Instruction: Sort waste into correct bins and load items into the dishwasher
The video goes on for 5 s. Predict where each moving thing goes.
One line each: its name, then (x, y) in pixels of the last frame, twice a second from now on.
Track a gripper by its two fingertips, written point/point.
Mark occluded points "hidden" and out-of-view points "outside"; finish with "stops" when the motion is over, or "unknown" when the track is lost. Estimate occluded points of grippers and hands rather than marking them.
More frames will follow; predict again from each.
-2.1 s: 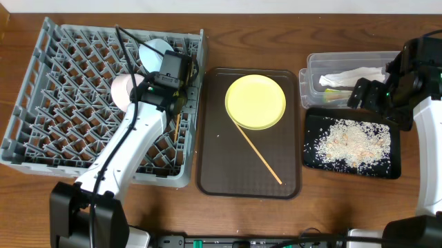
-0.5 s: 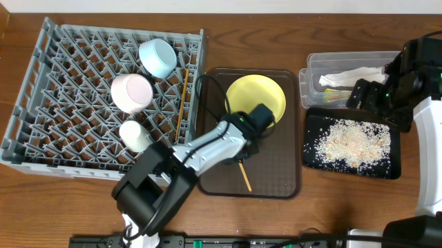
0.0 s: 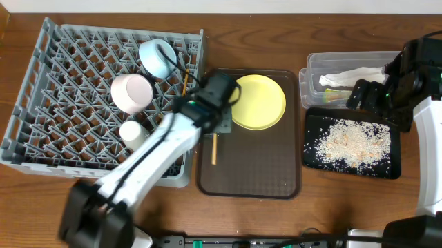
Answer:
wooden chopstick: (215, 120) (184, 96) (189, 101) stops
yellow plate: (256, 102) (256, 102) (256, 102) (252, 104) (243, 109) (210, 76) (199, 73) (193, 79) (189, 82) stops
robot's left gripper: (214, 118)/(215, 118) (171, 92)/(184, 94) (224, 80)/(245, 88) (261, 121)/(274, 136) (267, 128)/(267, 129) (240, 75)/(241, 75) (201, 61)/(202, 60) (164, 62)/(183, 57) (121, 101)/(151, 98) (105, 132)/(142, 134) (114, 158)/(151, 163)
robot's right gripper: (348, 103)/(383, 120) (348, 104)/(383, 120) (348, 103)/(383, 120) (348, 103)/(383, 120) (348, 103)/(383, 120) (348, 103)/(383, 120) (348, 103)/(383, 120) (347, 94)/(382, 110) (318, 77)/(354, 80) (319, 104)/(356, 105) (326, 133)/(366, 133)

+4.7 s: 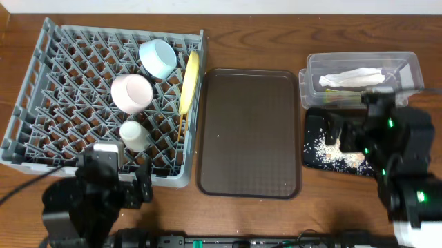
robot's left gripper: (112, 154)/(149, 159) (114, 158)/(151, 163) (114, 158)/(151, 163) (114, 158)/(151, 163) (114, 158)/(151, 163) (114, 158)/(151, 163) (114, 158)/(151, 163) (115, 163)/(152, 168) (122, 155)/(157, 160) (127, 136)/(160, 141) (122, 141)/(154, 141)
robot's right gripper: (326, 114)/(366, 114) (325, 144)/(364, 145) (324, 152)/(363, 153) (323, 123)/(364, 119) (317, 136)/(357, 129) (314, 145)/(352, 139) stops

